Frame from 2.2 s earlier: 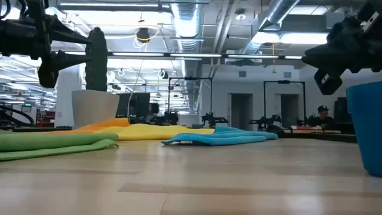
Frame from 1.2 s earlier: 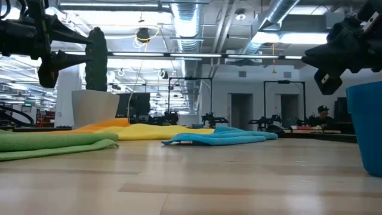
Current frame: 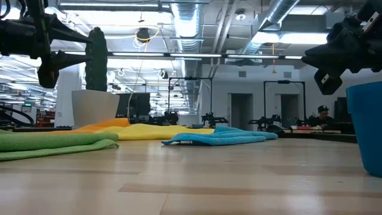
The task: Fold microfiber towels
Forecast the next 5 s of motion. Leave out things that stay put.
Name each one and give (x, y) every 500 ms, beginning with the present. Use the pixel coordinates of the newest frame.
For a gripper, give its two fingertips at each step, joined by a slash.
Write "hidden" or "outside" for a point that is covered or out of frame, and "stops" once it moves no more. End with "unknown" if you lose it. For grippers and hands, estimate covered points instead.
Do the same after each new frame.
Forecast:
robot's left gripper: (93, 58)/(93, 42) (93, 57)/(93, 42) (92, 51)/(93, 36) (95, 33)/(96, 15) (122, 18)/outside (128, 24)/(133, 3) (127, 26)/(133, 6) (127, 28)/(132, 8) (127, 28)/(132, 8) (128, 31)/(134, 12) (129, 33)/(135, 14)
robot's right gripper: (305, 55)/(301, 62) (299, 46)/(297, 54) (291, 52)/(291, 59) (292, 22)/(292, 29) (256, 46)/(258, 47) (228, 93)/(231, 93) (223, 116)/(224, 117) (226, 119)/(227, 118) (226, 110)/(224, 108) (229, 130)/(225, 127) (223, 120)/(219, 118)

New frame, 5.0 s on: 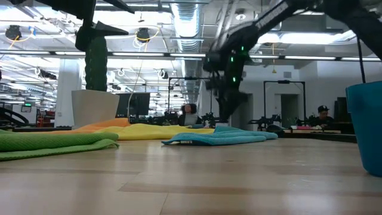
blue microfiber towel: (221, 137) (221, 137) (221, 137) (221, 137) (221, 137) (221, 137) (218, 136) (197, 135) (166, 134) (159, 134) (136, 135)
robot's left gripper: (129, 33)/(135, 14) (140, 84)/(150, 68) (169, 118)/(185, 107) (151, 128)/(171, 121) (154, 145)/(175, 140) (158, 145)/(168, 143) (164, 137)/(164, 137) (124, 113)/(124, 113) (82, 109)/(82, 109) (75, 107)/(75, 107) (41, 105)/(41, 105)
robot's right gripper: (223, 120)/(219, 118) (238, 66)/(236, 66) (246, 51)/(246, 53) (252, 53)/(251, 55) (252, 52)/(250, 55) (252, 52)/(251, 55) (252, 52)/(251, 55) (231, 70)/(232, 73) (204, 116)/(204, 116) (200, 132)/(199, 129) (195, 131)/(194, 130)

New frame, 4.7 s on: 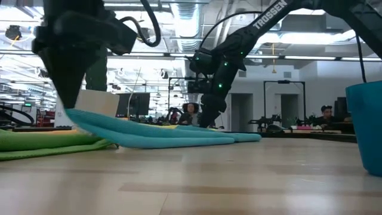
blue microfiber towel: (156, 134) (122, 136) (113, 138) (103, 140) (96, 142) (110, 131) (161, 90) (191, 85) (207, 78) (216, 80) (216, 95)
robot's left gripper: (65, 107)/(65, 107) (20, 103)/(20, 103) outside outside outside outside (80, 33)/(80, 33) (124, 41)/(124, 41) (147, 37)/(147, 37) (149, 49)/(149, 49) (133, 43)/(133, 43)
robot's right gripper: (200, 132)/(200, 130) (185, 128)/(184, 126) (172, 120)/(172, 118) (162, 131)/(164, 129) (160, 140)/(161, 138) (161, 90)/(161, 90) (205, 41)/(205, 41) (244, 41)/(244, 41) (264, 35)/(264, 35) (276, 51)/(276, 51) (286, 66)/(286, 66)

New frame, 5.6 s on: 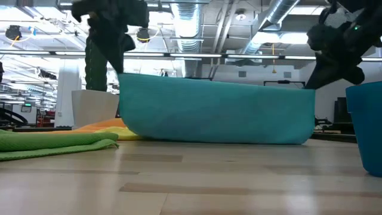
blue microfiber towel: (216, 112) (215, 117) (209, 122) (207, 125) (206, 127) (206, 129) (207, 130) (207, 134) (210, 136) stops
robot's left gripper: (122, 73)/(122, 73) (135, 81)/(135, 81) (140, 88)/(140, 88) (140, 91)/(140, 91) (139, 92)/(139, 92) (140, 102)/(140, 102) (143, 103)/(143, 103) (142, 108)/(142, 109) (155, 93)/(159, 91) (155, 99)/(156, 93) (149, 112)/(149, 111)
robot's right gripper: (306, 92)/(306, 92) (293, 101)/(293, 101) (284, 118)/(285, 118) (280, 127)/(280, 127) (278, 131)/(278, 131) (275, 127)/(276, 127) (276, 128)/(278, 127) (272, 127)/(276, 127) (271, 129)/(280, 131) (262, 121)/(266, 124) (278, 131)/(280, 132)

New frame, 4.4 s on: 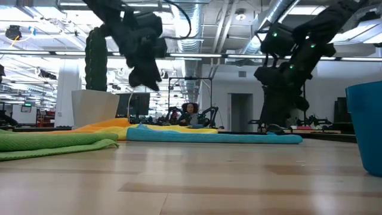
blue microfiber towel: (213, 137) (213, 137) (215, 137) (217, 137) (217, 137) (219, 138) stops
robot's left gripper: (157, 92)/(159, 83) (149, 111)/(149, 111) (146, 117)/(147, 117) (146, 122)/(146, 122) (145, 134)/(145, 134) (144, 137)/(144, 137) (153, 132)/(154, 131) (156, 130)/(156, 130) (165, 123)/(165, 122) (197, 127)/(197, 127) (200, 141)/(200, 141)
robot's right gripper: (262, 120)/(267, 124) (273, 127)/(274, 127) (293, 143)/(294, 144) (297, 145)/(297, 145) (298, 146)/(299, 146) (298, 138)/(299, 139) (259, 105)/(259, 106) (228, 131)/(228, 132) (226, 125)/(227, 125) (240, 123)/(241, 123) (251, 131)/(251, 131)

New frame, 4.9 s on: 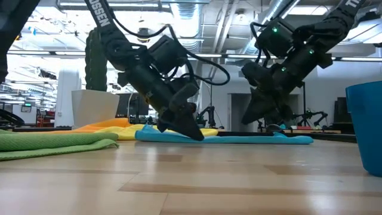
blue microfiber towel: (221, 138) (221, 138) (220, 138) (223, 138) (223, 138) (224, 138) (224, 137) (213, 136) (205, 135) (198, 134) (197, 134)
robot's left gripper: (202, 139)/(202, 139) (200, 140)/(200, 140) (200, 138)/(200, 138) (215, 122)/(215, 122) (230, 101)/(230, 101) (229, 102)/(229, 102) (223, 93)/(223, 93) (211, 101)/(211, 101) (204, 106)/(204, 106) (196, 105)/(196, 105) (193, 97)/(193, 97)
robot's right gripper: (244, 125)/(245, 125) (262, 139)/(262, 140) (294, 136)/(294, 136) (301, 136)/(303, 136) (311, 138)/(324, 139) (310, 148)/(321, 148) (307, 141)/(308, 141) (271, 124)/(272, 124) (235, 121)/(236, 122) (218, 122)/(219, 122) (210, 120)/(213, 121)

